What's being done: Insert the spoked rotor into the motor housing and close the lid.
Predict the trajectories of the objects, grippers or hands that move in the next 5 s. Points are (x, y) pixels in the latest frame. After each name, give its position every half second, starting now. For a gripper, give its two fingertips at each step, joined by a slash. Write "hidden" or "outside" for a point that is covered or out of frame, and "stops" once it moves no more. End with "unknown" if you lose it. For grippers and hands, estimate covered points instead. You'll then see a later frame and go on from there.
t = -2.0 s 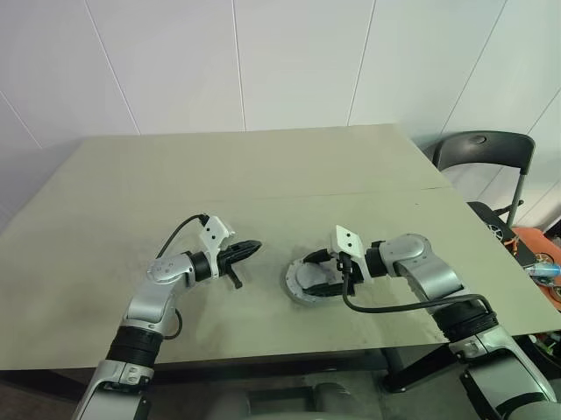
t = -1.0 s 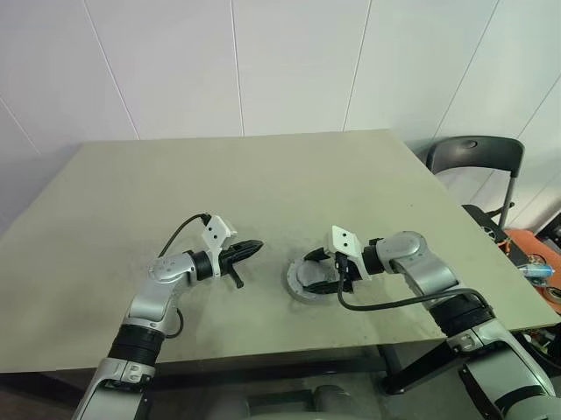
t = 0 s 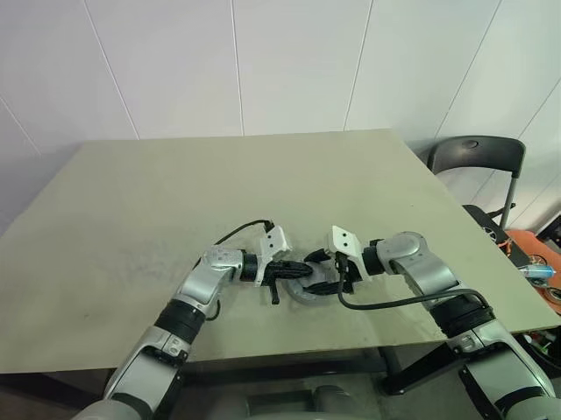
grey round motor housing with lid: (310, 279) (311, 281) (313, 282) (301, 281) (296, 283) (289, 286) (282, 291) (279, 269) (278, 242) (276, 223) (274, 220)
left gripper: (313, 270)/(310, 273) (316, 273)/(313, 275) (317, 272)/(314, 275) (310, 265)/(307, 268) (310, 264)/(307, 267) (307, 257)/(304, 261) (300, 236)/(297, 240) (281, 212)/(278, 218) (265, 200)/(261, 209) (265, 197)/(263, 208) (274, 199)/(270, 212)
right gripper: (304, 260)/(303, 290) (317, 256)/(312, 282) (333, 251)/(324, 273) (327, 268)/(316, 278) (308, 275)/(302, 278) (306, 274)/(303, 273) (297, 274)/(295, 273) (296, 258)/(293, 254) (298, 237)/(294, 230) (297, 221)/(295, 212) (295, 218)/(293, 208)

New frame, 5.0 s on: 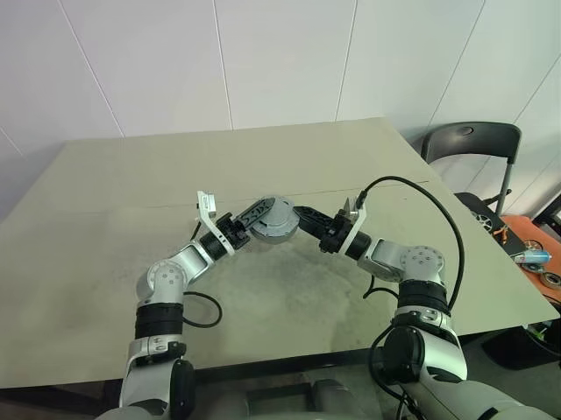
grey round motor housing with lid: (274, 220) (272, 225) (271, 226) (266, 217) (200, 214) (189, 215) (184, 217) stops
left gripper: (274, 199)/(270, 212) (275, 207)/(271, 218) (273, 209)/(268, 219) (260, 196)/(258, 207) (193, 197)/(193, 209) (180, 198)/(182, 211) (167, 194)/(179, 201) (156, 184)/(184, 182) (186, 197)/(215, 207) (205, 209)/(230, 229) (209, 209)/(233, 229)
right gripper: (295, 218)/(293, 208) (294, 222)/(291, 212) (291, 221)/(289, 210) (290, 218)/(289, 203) (287, 219)/(285, 206) (282, 219)/(281, 207) (285, 211)/(278, 207) (291, 198)/(277, 205) (296, 205)/(280, 220) (301, 209)/(284, 232) (303, 209)/(286, 231)

